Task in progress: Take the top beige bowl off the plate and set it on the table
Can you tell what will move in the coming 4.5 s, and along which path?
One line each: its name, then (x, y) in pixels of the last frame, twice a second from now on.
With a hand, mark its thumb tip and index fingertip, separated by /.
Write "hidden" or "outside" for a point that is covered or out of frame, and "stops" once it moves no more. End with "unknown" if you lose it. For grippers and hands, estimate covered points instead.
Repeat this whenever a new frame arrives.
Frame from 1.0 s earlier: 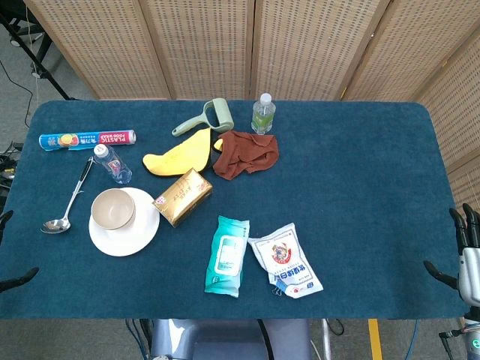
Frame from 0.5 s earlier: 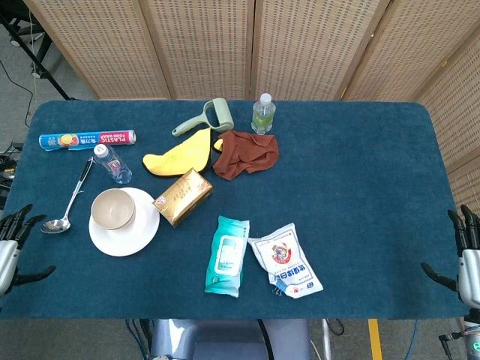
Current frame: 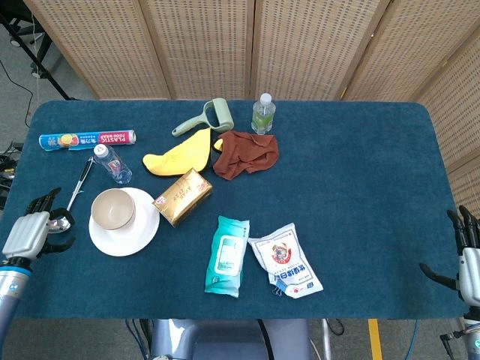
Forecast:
beige bowl: (113, 209) (113, 209) (113, 209) (113, 208) (112, 208) (108, 205) (117, 206) (140, 243) (153, 255) (159, 259)
left robot hand: (74, 238)/(73, 223) (85, 230)/(86, 219) (98, 229)/(99, 219) (103, 230)/(104, 222) (103, 230)/(104, 225) (103, 228)/(103, 223) (113, 231)/(113, 227) (131, 267)/(132, 262) (142, 281)/(138, 276) (138, 285)/(138, 270)

